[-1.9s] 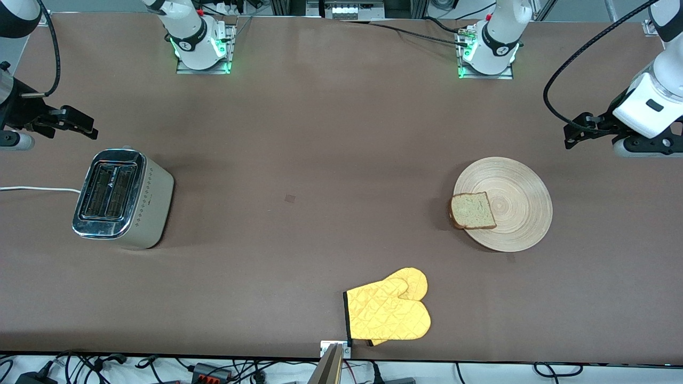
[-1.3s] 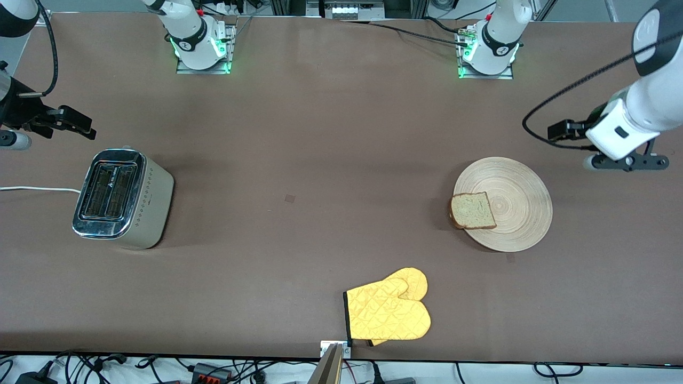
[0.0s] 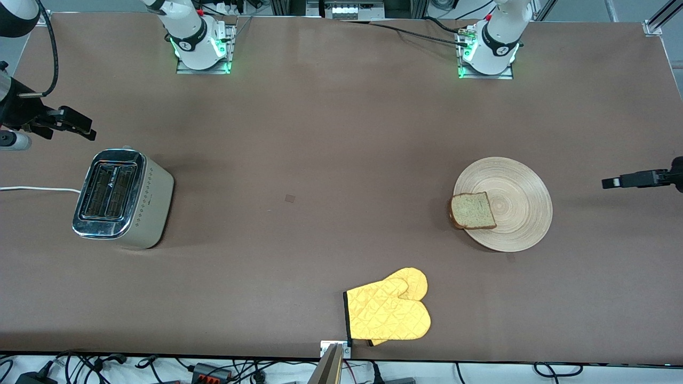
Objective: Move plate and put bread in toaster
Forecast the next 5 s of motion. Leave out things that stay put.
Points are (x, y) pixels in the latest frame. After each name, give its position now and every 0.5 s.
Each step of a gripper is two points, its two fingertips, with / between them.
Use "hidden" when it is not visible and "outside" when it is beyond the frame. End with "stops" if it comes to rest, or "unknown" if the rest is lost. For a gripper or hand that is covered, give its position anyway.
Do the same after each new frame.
round wooden plate: (503, 204) (503, 204) (503, 204) (503, 204) (503, 204) (505, 208) (507, 211) (497, 204) (448, 200) (399, 200) (374, 198)
slice of bread: (472, 211) (472, 211) (472, 211) (472, 211) (472, 212) (473, 215) (474, 218) (459, 206) (410, 200) (364, 202) (340, 200)
robot's left gripper: (604, 184)/(622, 183) (608, 185)/(616, 188) (581, 188)/(579, 195) (554, 201)/(553, 204) (534, 202)/(535, 206) (533, 205)/(533, 206) (537, 212)/(537, 213) (535, 206)/(535, 207) (477, 210)/(477, 211) (406, 205)/(407, 205) (375, 197)/(377, 199)
robot's right gripper: (55, 135)/(93, 136) (54, 135)/(93, 137) (55, 135)/(94, 137) (56, 135)/(94, 137) (57, 136)/(96, 137) (58, 135)/(96, 137) (58, 134)/(96, 136) (54, 133)/(92, 136) (59, 134)/(96, 138) (115, 161)/(151, 160) (177, 178)/(209, 176)

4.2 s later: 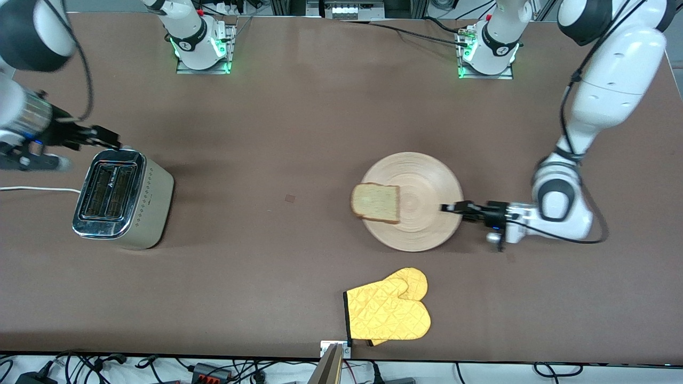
round wooden plate: (412, 202) (387, 199) (361, 197) (346, 195) stops
slice of bread: (376, 203) (352, 201) (328, 199) (314, 198) (314, 198) (314, 198) (317, 199) (293, 196) (202, 185) (163, 185) (124, 185)
robot's left gripper: (442, 208)/(442, 209) (386, 201)/(387, 201) (378, 200)/(384, 204) (433, 202)/(444, 219) (482, 205)/(498, 228) (507, 200)/(532, 221) (512, 191)/(547, 207) (553, 185)/(599, 191) (580, 171)/(628, 171) (584, 143)/(631, 141) (577, 134)/(622, 132)
robot's right gripper: (82, 146)/(119, 147) (145, 172)/(179, 170) (201, 182)/(230, 181) (245, 191)/(271, 190) (274, 195)/(298, 196) (286, 199)/(309, 201) (297, 201)/(305, 202) (288, 201)/(292, 201) (184, 182)/(188, 182) (105, 167)/(109, 168) (71, 172)/(75, 173)

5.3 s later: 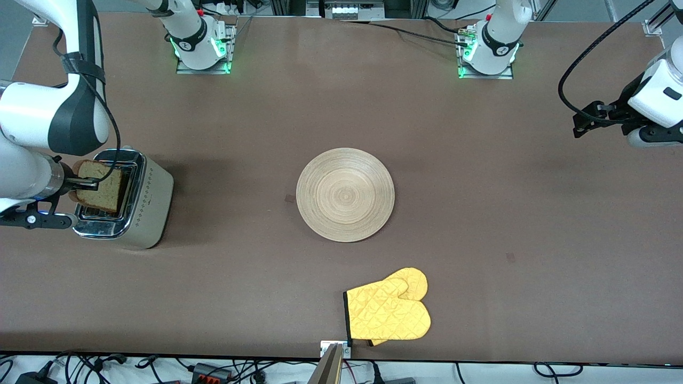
slice of bread: (97, 186) (102, 185) (107, 186) (112, 187) (118, 188) stops
robot's right gripper: (80, 182)/(84, 182) (87, 181)/(92, 182) (88, 182)/(93, 182) (99, 189)/(103, 189) (101, 186)/(120, 188) (67, 179)/(108, 183) (60, 179)/(101, 184) (52, 182)/(92, 187) (40, 174)/(79, 178) (54, 150)/(92, 153) (53, 140)/(91, 143)

